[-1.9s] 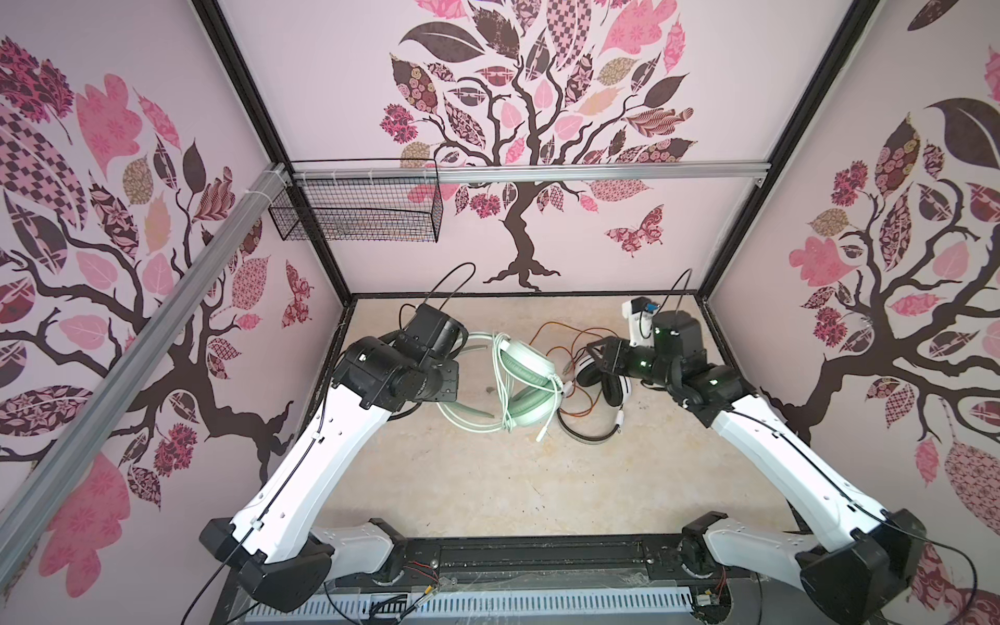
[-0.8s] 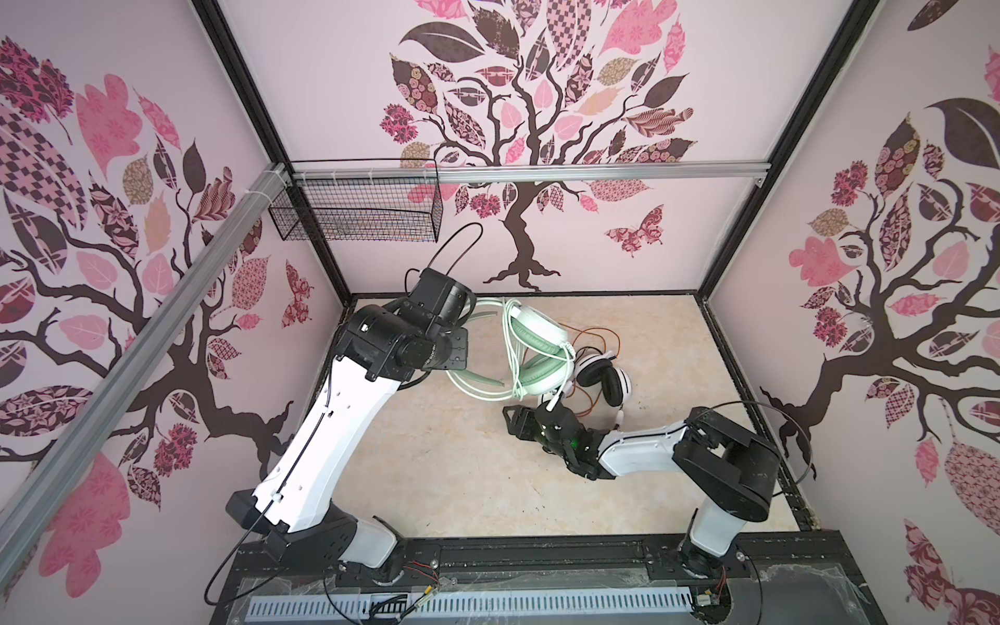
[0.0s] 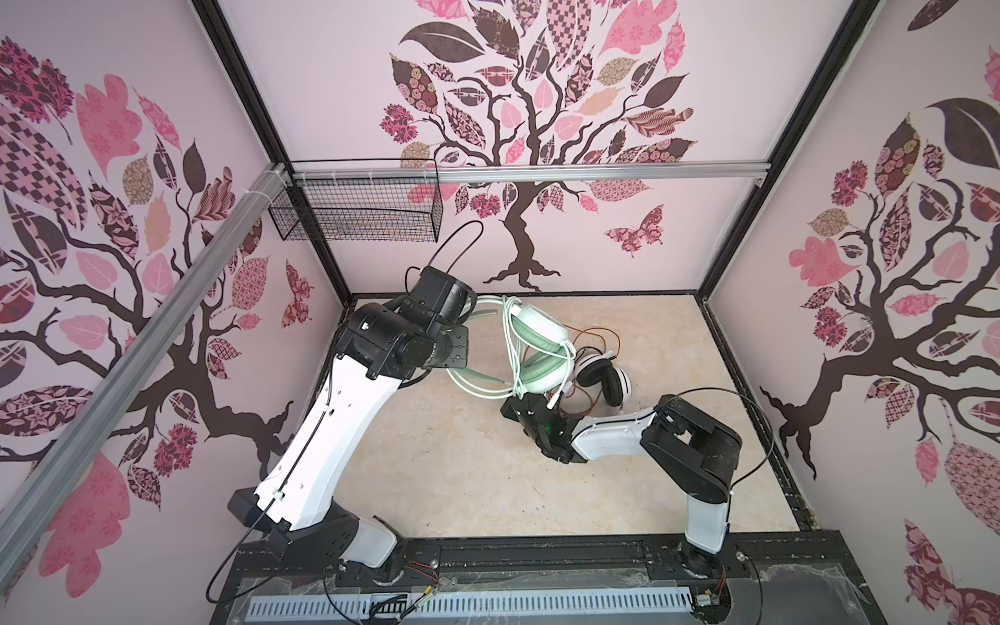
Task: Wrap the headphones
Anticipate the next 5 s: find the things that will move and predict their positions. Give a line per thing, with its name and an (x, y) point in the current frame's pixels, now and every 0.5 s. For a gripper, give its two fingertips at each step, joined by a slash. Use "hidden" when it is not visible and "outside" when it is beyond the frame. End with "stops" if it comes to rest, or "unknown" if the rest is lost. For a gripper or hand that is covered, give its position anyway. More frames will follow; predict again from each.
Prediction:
mint green headphones: (512, 350) (512, 350) (511, 350) (508, 349) (503, 345) (496, 350) (494, 366) (495, 389) (501, 411) (506, 428) (509, 436)
robot's left gripper: (446, 346)/(448, 346) (446, 346)/(448, 346) (445, 346)/(447, 346) (441, 346)/(442, 346) (446, 345)/(448, 345) (434, 343)/(435, 343) (432, 361)/(434, 361) (436, 383)/(437, 383) (444, 410)/(446, 410) (458, 429)/(460, 429) (460, 438)/(461, 438)
robot's right gripper: (510, 391)/(511, 391) (503, 393)/(529, 399) (517, 389)/(519, 389) (520, 432)/(522, 431) (499, 470)/(502, 468) (513, 493)/(515, 490) (513, 503)/(516, 500) (513, 485)/(515, 481) (503, 461)/(505, 460) (496, 412)/(497, 414) (488, 398)/(489, 402)

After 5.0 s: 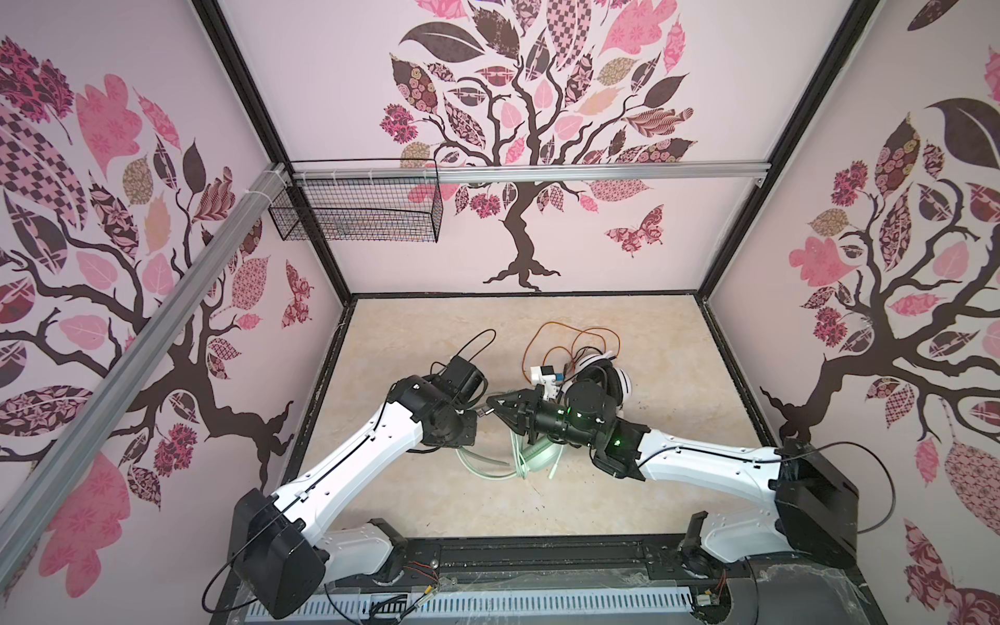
mint green headphones: (509, 436) (514, 448) (514, 457) (512, 444) (511, 435) (511, 433) (511, 431) (510, 431) (509, 432) (514, 427) (515, 412)
robot's right gripper: (488, 398)/(489, 402) (513, 366)/(512, 385) (526, 342)/(537, 348) (529, 481)/(537, 467) (505, 497)/(514, 481) (500, 485)/(510, 469) (501, 485)/(511, 469) (507, 472)/(507, 471) (503, 464)/(503, 463) (580, 408)/(587, 404) (542, 446)/(551, 437)

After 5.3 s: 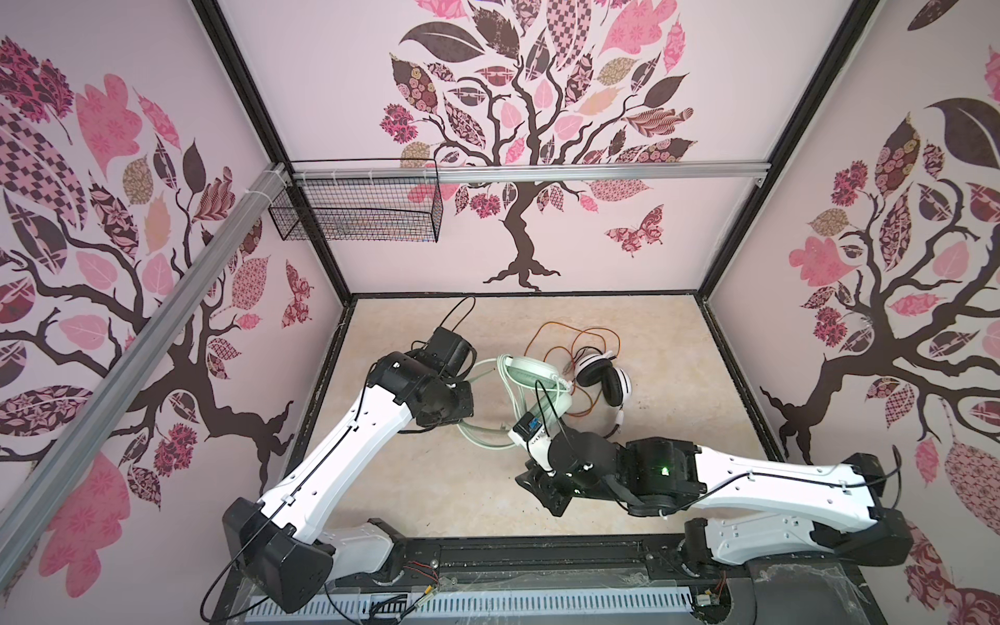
robot's left gripper: (460, 414)/(461, 414) (451, 424)/(453, 423) (449, 423)/(451, 423) (447, 422)/(448, 422) (446, 424)/(447, 424) (448, 426)/(450, 426) (448, 430)/(449, 430) (443, 426)/(444, 426) (443, 409)/(444, 409) stops
robot's right gripper: (517, 480)/(526, 466) (514, 457)/(527, 442) (542, 399)/(561, 390) (519, 429)/(533, 426) (522, 408)/(527, 407) (525, 385)/(530, 384) (518, 363)/(519, 366) (537, 367)/(541, 382) (513, 477)/(527, 465) (493, 443)/(501, 432) (502, 433)/(509, 422)

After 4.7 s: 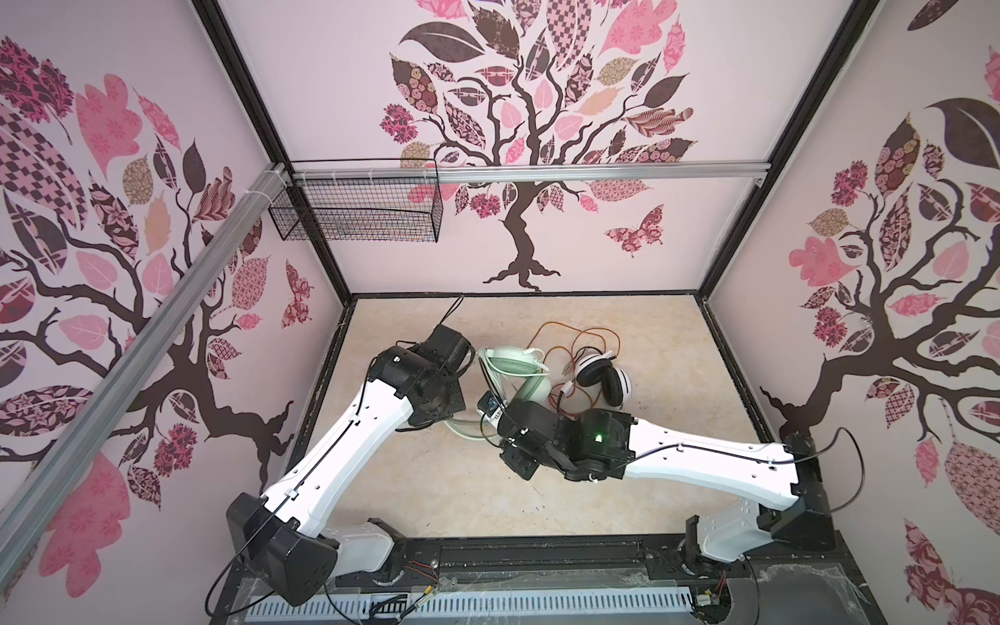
robot's right gripper: (501, 442)/(509, 432) (501, 429)/(508, 416) (498, 430)/(505, 417) (502, 430)/(503, 428) (510, 429)/(510, 428) (530, 442)/(538, 431) (514, 447)/(524, 434) (522, 450)/(523, 449) (528, 457)/(532, 453) (509, 448)/(518, 438) (517, 429)/(524, 419)

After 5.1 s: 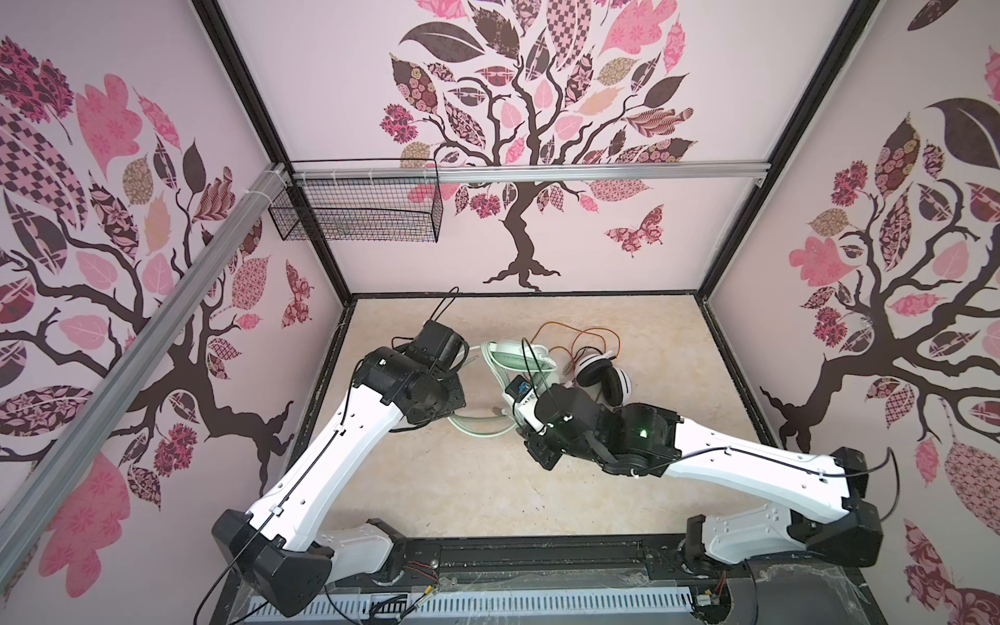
mint green headphones: (505, 387) (505, 387) (506, 387) (509, 390) (509, 395) (509, 408) (511, 408) (512, 408) (513, 410) (513, 422) (508, 425)
robot's left gripper: (448, 406)/(449, 406) (447, 406)/(448, 405) (449, 406)/(451, 406) (455, 406)/(456, 406) (457, 412)/(458, 412) (458, 425)/(460, 424) (459, 424)/(461, 424) (461, 425)/(463, 425) (462, 427)/(463, 426) (470, 446)/(471, 445) (469, 455)/(471, 454)
robot's right gripper: (517, 432)/(525, 422) (522, 429)/(523, 429) (539, 456)/(540, 455) (515, 473)/(515, 471) (515, 435)/(515, 434) (515, 411)/(516, 410) (503, 396)/(505, 396) (493, 390)/(501, 387) (495, 387)/(503, 384) (496, 384)/(506, 381) (506, 407)/(518, 402)

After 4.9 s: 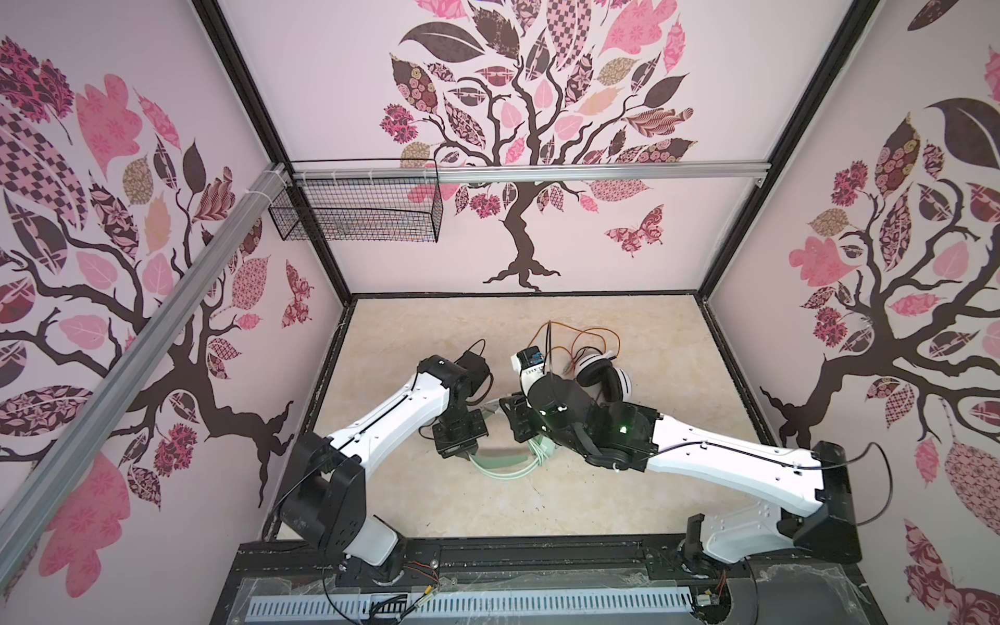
mint green headphones: (511, 436) (495, 383) (434, 353) stops
robot's left gripper: (471, 458)/(472, 457) (457, 412)/(458, 412) (410, 386)/(411, 385) (407, 384)/(414, 378) (397, 388)/(422, 364) (422, 385)/(450, 362) (442, 415)/(473, 407) (454, 405)/(484, 396) (476, 399)/(512, 400) (489, 409)/(528, 412) (498, 408)/(537, 409)
robot's right gripper: (499, 402)/(511, 397) (556, 414)/(567, 409) (576, 432)/(588, 429) (578, 435)/(590, 432) (579, 423)/(596, 421) (604, 396)/(635, 397) (601, 381)/(632, 381) (608, 387)/(622, 388) (610, 378)/(624, 381) (600, 379)/(613, 382) (602, 382)/(615, 386)

